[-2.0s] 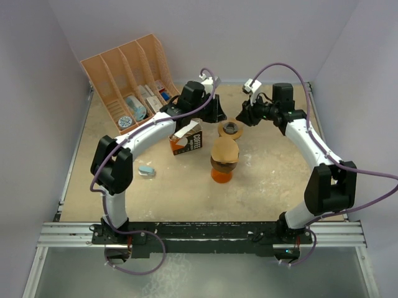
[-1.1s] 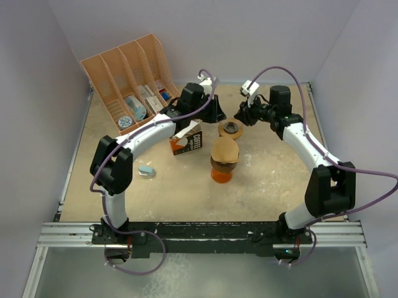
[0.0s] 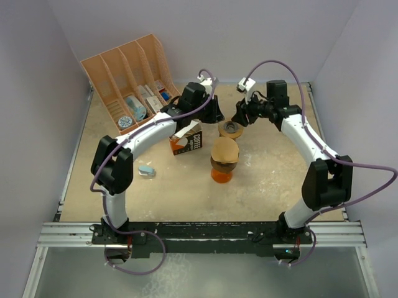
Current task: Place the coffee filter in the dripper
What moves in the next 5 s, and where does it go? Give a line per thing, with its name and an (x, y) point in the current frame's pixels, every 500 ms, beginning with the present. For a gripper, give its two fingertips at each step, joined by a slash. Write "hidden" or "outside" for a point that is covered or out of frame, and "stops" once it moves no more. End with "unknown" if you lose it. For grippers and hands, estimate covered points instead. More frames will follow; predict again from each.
robot's left gripper: (222, 119)/(223, 119) (217, 120)/(222, 120) (216, 117)/(222, 117) (221, 116)/(223, 116) (220, 117)/(223, 117) (219, 111)/(226, 112) (179, 95)/(189, 98) (153, 110)/(165, 110) (164, 119)/(174, 115) (170, 119)/(177, 115) (177, 120)/(179, 118)
robot's right gripper: (233, 119)/(238, 112) (234, 117)/(241, 109) (235, 116)/(240, 110) (237, 117)/(240, 113) (236, 116)/(242, 110) (236, 111)/(243, 103) (237, 98)/(245, 89) (237, 96)/(244, 86) (237, 99)/(244, 90) (237, 101)/(245, 92) (237, 103)/(245, 94)

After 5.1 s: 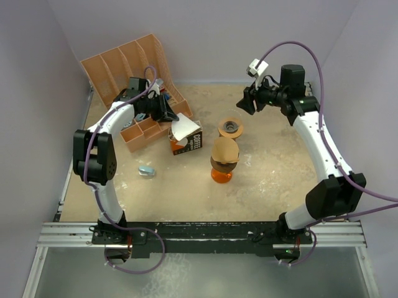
white paper coffee filter: (184, 127) (185, 127) (184, 124) (183, 122) (181, 119) (180, 117) (179, 113) (196, 105) (205, 108) (208, 114) (209, 116)
robot's left gripper: (177, 120)/(179, 119) (179, 119)/(180, 119) (180, 112)/(180, 112) (178, 110)/(179, 110) (178, 106)/(178, 106) (178, 103)/(178, 103) (178, 102)/(178, 102) (175, 87)/(178, 87) (188, 85)/(192, 90) (185, 108)/(187, 116) (189, 108)/(191, 118)
robot's right gripper: (237, 104)/(245, 95) (237, 102)/(243, 93) (203, 94)/(207, 85) (190, 106)/(194, 96) (186, 112)/(189, 100) (185, 117)/(185, 111) (187, 113)/(186, 113) (203, 104)/(203, 104) (214, 107)/(214, 107) (217, 114)/(217, 114) (217, 115)/(217, 115)

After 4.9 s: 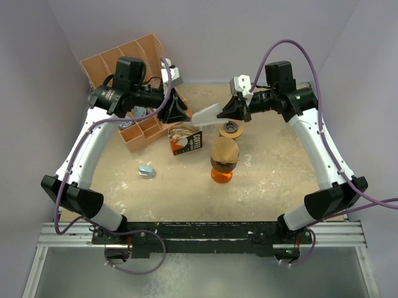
white paper coffee filter: (209, 116) (209, 118) (209, 119) (209, 121) (208, 121) (210, 119) (214, 113) (221, 106) (222, 109) (221, 111) (223, 113)
robot's left gripper: (188, 109)/(190, 118) (192, 109)/(194, 118) (195, 110)/(197, 119) (203, 112)/(204, 119) (208, 106)/(209, 114) (207, 118)/(207, 120) (213, 111)/(213, 112) (222, 100)/(222, 101) (223, 105)/(223, 106) (222, 107)/(222, 107) (225, 109)/(225, 110)
robot's right gripper: (217, 115)/(217, 115) (217, 117)/(217, 117) (217, 117)/(217, 117) (217, 118)/(217, 118) (216, 121)/(216, 120) (218, 119)/(218, 119) (222, 112)/(222, 112) (225, 103)/(225, 103) (226, 106)/(226, 105) (226, 113)/(227, 110) (229, 113)/(232, 107)

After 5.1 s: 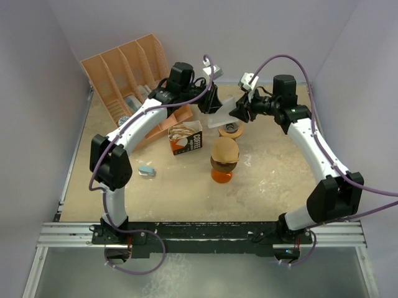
robot's right gripper: (229, 113)/(233, 106) (233, 111)/(237, 102) (235, 111)/(241, 99) (235, 115)/(238, 102) (236, 117)/(237, 104) (234, 116)/(235, 103) (228, 122)/(229, 110) (228, 122)/(228, 112) (228, 123)/(228, 113) (228, 129)/(229, 120) (229, 133)/(229, 122)

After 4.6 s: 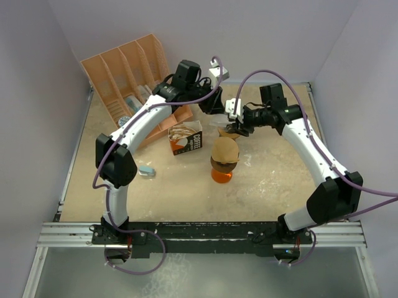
robot's left gripper: (224, 109)/(226, 112) (222, 106)/(226, 111) (221, 106)/(226, 112) (219, 106)/(226, 112) (218, 110)/(226, 117) (217, 111)/(226, 118) (217, 113)/(227, 121) (216, 113)/(227, 121) (216, 114)/(227, 122) (216, 111)/(228, 119) (214, 107)/(226, 116)
robot's right gripper: (228, 131)/(229, 121) (229, 134)/(229, 122) (232, 134)/(232, 121) (235, 133)/(235, 120) (235, 134)/(235, 120) (234, 137)/(234, 124) (232, 137)/(232, 124) (232, 138)/(232, 124) (233, 137)/(232, 122) (233, 137)/(233, 121) (234, 134)/(235, 117)

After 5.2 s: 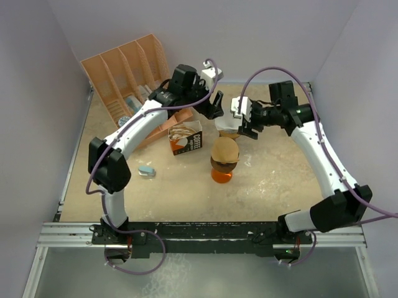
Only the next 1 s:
robot's left gripper: (211, 103)/(223, 113) (166, 75)/(186, 84) (112, 76)/(138, 78)
robot's right gripper: (237, 132)/(239, 114) (253, 91)/(271, 75) (286, 69)/(317, 61)

